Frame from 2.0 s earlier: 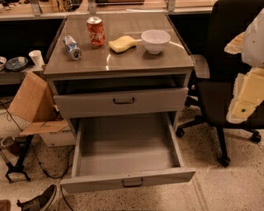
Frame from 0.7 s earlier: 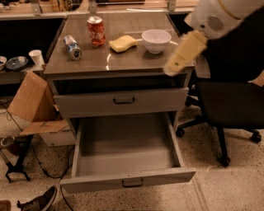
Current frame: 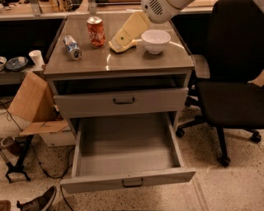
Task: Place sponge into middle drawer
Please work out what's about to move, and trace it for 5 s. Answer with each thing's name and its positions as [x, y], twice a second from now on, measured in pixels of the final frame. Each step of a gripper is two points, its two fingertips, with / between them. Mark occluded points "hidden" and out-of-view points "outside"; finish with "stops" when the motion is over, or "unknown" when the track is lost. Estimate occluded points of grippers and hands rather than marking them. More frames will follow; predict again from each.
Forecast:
robot gripper: [114, 47]/[144, 10] [109, 49]/[138, 16] [103, 50]/[131, 21] [100, 51]/[127, 26] [103, 50]/[130, 29] [103, 47]/[132, 30] [102, 46]/[130, 30] [102, 49]/[129, 33] [102, 52]/[128, 35] [104, 54]/[125, 39] [106, 52]/[120, 42]

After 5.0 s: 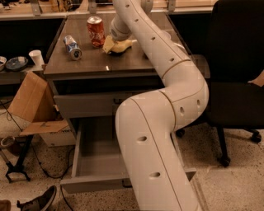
yellow sponge: [120, 46] [121, 41] [120, 36] [120, 37] [126, 50] [132, 62] [138, 88] [139, 110] [139, 114] [131, 123] [124, 131]
robot gripper: [106, 52]/[120, 42] [107, 45]/[121, 37] [105, 41]/[118, 33] [106, 43]/[118, 35] [113, 55]/[124, 47] [119, 68]/[129, 59] [125, 92]/[134, 84] [127, 114]/[136, 107] [126, 118]/[135, 110] [119, 125]/[127, 118] [112, 132]/[120, 126]

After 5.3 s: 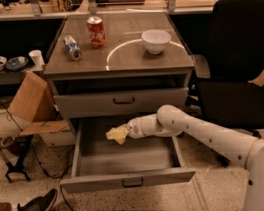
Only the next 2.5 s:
yellow sponge: [119, 136] [108, 145] [96, 151] [95, 152] [93, 154] [92, 155]
robot gripper: [108, 136]/[115, 131] [96, 144]/[104, 140] [85, 152]/[92, 147] [83, 153]/[91, 148] [82, 154]/[90, 149] [81, 155]/[89, 150]

